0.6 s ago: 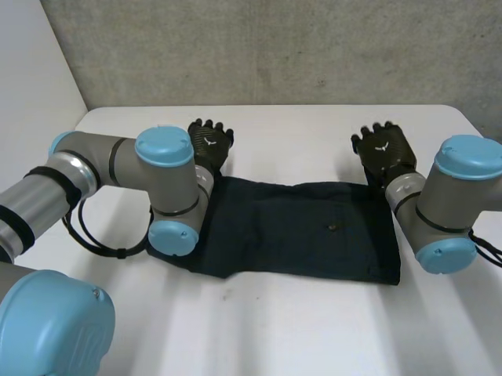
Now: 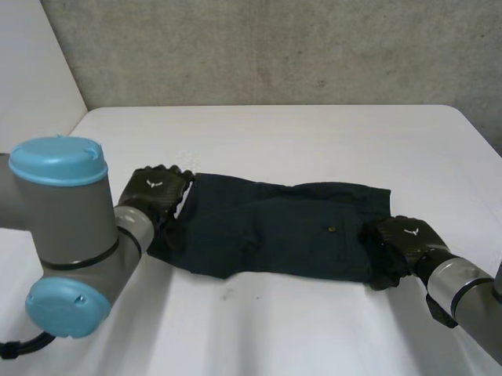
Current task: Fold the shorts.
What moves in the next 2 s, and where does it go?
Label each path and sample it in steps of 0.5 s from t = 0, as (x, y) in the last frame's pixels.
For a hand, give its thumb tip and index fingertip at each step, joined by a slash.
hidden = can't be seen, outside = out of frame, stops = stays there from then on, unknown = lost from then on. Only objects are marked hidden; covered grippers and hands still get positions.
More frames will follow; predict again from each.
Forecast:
dark shorts: (280, 230) (320, 243) (281, 250) (276, 254) (279, 257)
left black robot hand: (176, 246)/(191, 176) (176, 249)/(191, 178) (173, 241)/(187, 167) (193, 251)/(207, 176) (218, 266)/(232, 190)
right black robot hand: (375, 285)/(363, 234) (435, 259)/(424, 224) (255, 279)/(240, 265) (270, 266)/(250, 235) (335, 244)/(308, 187)

